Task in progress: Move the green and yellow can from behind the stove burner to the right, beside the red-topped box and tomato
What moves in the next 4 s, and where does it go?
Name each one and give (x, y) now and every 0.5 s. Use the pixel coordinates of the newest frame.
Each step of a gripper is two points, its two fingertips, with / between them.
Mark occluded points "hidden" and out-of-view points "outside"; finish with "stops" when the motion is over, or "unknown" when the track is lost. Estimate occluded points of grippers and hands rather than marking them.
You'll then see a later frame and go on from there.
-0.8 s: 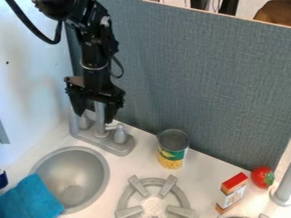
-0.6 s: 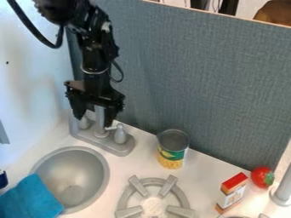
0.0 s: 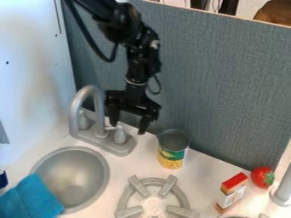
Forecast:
green and yellow can: (173, 149) (173, 149) (173, 149) (173, 149) (173, 149) (178, 150) (194, 158) (213, 167) (225, 172)
black robot gripper: (113, 126)/(140, 134) (138, 134)/(163, 145) (143, 137)/(168, 146) (147, 138)/(172, 147) (150, 139)/(175, 148) (155, 141)/(180, 149) (172, 148)/(197, 157) (191, 156)/(216, 166) (203, 159)/(229, 170)

